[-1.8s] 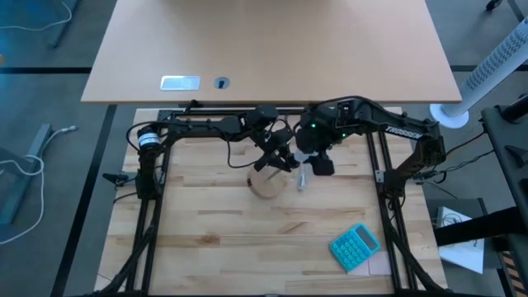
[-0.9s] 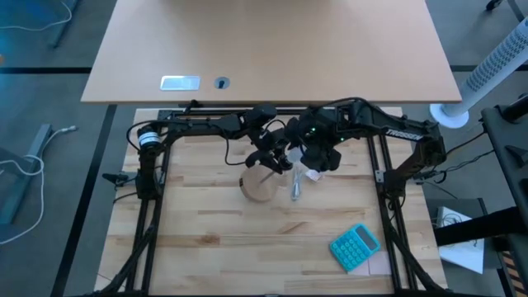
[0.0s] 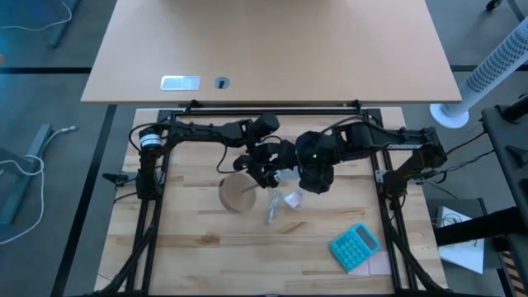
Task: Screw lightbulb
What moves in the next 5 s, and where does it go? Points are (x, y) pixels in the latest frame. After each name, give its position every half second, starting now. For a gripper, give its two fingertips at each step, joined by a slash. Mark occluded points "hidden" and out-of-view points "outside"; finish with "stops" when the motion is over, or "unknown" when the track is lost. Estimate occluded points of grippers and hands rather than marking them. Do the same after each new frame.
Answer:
lamp with round wooden base and black socket: (247, 189) (250, 181) (254, 155) (257, 164) (258, 171) (249, 169) (256, 171) (267, 168) (276, 166) (276, 166) (276, 172)
white light bulb: (287, 174) (297, 162) hidden hidden (355, 166) (360, 172) (358, 172) (358, 172) (358, 172) (358, 173) (360, 177)
bundled white power cord with tag: (280, 204) (290, 198) (283, 138) (281, 150) (279, 158) (269, 153) (262, 147) (269, 139) (275, 133) stops
robot's left gripper: (272, 186)/(265, 186) (274, 175)/(269, 178) (265, 138)/(264, 147) (262, 143)/(261, 152) (269, 153)/(267, 162) (259, 153)/(257, 162) (265, 155)/(265, 163) (279, 150)/(280, 157) (284, 146)/(287, 153) (277, 144)/(282, 149) (282, 163)/(286, 170)
robot's right gripper: (293, 176)/(281, 170) (301, 167)/(290, 156) (318, 143)/(315, 128) (337, 161)/(335, 148) (358, 176)/(355, 164) (363, 181)/(360, 170) (360, 181)/(357, 170) (360, 181)/(357, 170) (360, 181)/(357, 170) (360, 181)/(357, 171) (363, 185)/(360, 174)

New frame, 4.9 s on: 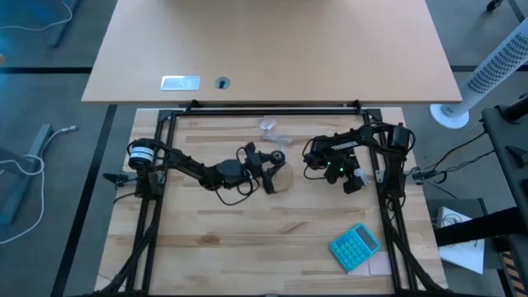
lamp with round wooden base and black socket: (276, 172) (275, 176) (274, 180) stops
white light bulb: (360, 176) (362, 180) (364, 184) (365, 186) (365, 189) (369, 207) (369, 210) (363, 202) (365, 203) (369, 208) (370, 210)
bundled white power cord with tag: (274, 135) (277, 139) (280, 143) stops
robot's left gripper: (281, 158)/(285, 166) (283, 170)/(286, 178) (277, 169)/(279, 178) (276, 169)/(279, 178) (272, 168)/(276, 182) (253, 162)/(257, 180) (239, 153)/(244, 172) (229, 148)/(233, 168) (207, 143)/(211, 162) (213, 144)/(217, 164) (211, 151)/(213, 170)
robot's right gripper: (362, 185)/(360, 174) (368, 191)/(365, 180) (369, 195)/(368, 184) (367, 196)/(366, 183) (360, 193)/(362, 178) (320, 176)/(320, 163) (310, 162)/(310, 154) (320, 152)/(320, 152) (325, 158)/(325, 158) (327, 154)/(327, 154) (333, 152)/(333, 152)

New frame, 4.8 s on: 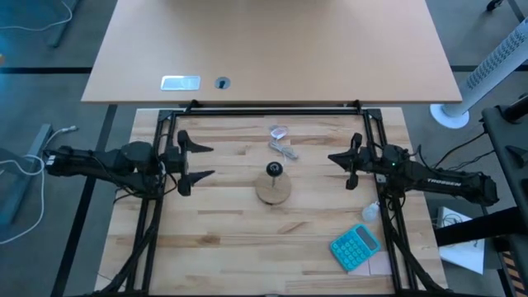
white light bulb: (371, 211) (368, 208) (365, 205) (364, 204) (368, 210) (366, 206) (364, 200) (366, 206) (368, 210) (365, 204) (365, 203)
robot's left gripper: (214, 151)/(215, 171) (213, 156)/(215, 175) (216, 167)/(216, 184) (215, 170)/(213, 187) (214, 170)/(212, 187) (214, 173)/(214, 190) (210, 165)/(210, 182) (208, 157)/(211, 173) (209, 161)/(211, 177) (211, 163)/(212, 180) (213, 168)/(213, 185)
robot's right gripper: (327, 157)/(327, 157) (331, 157)/(331, 157) (334, 153)/(334, 153) (331, 166)/(331, 166) (332, 178)/(332, 178) (329, 182)/(329, 182) stops

